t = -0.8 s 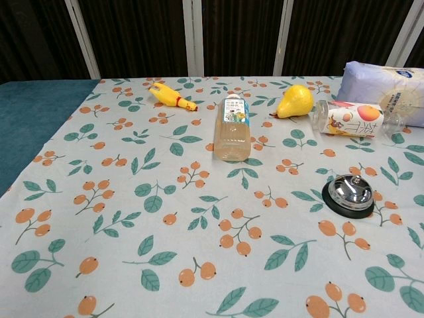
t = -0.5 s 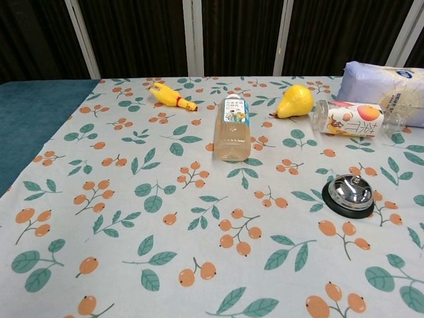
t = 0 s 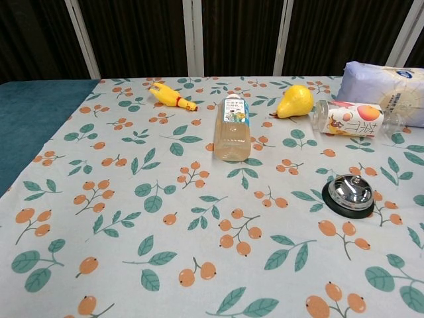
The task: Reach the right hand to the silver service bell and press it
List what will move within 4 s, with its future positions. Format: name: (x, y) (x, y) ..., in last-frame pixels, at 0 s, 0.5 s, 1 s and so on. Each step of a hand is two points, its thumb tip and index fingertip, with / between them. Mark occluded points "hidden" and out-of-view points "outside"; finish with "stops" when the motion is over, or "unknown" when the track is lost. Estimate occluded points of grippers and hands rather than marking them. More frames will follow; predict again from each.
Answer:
right robot hand: outside (423, 187)/(381, 156) (416, 192)/(369, 160) (407, 197)/(357, 166) (404, 204)/(355, 171) (406, 210)/(356, 174) outside outside outside

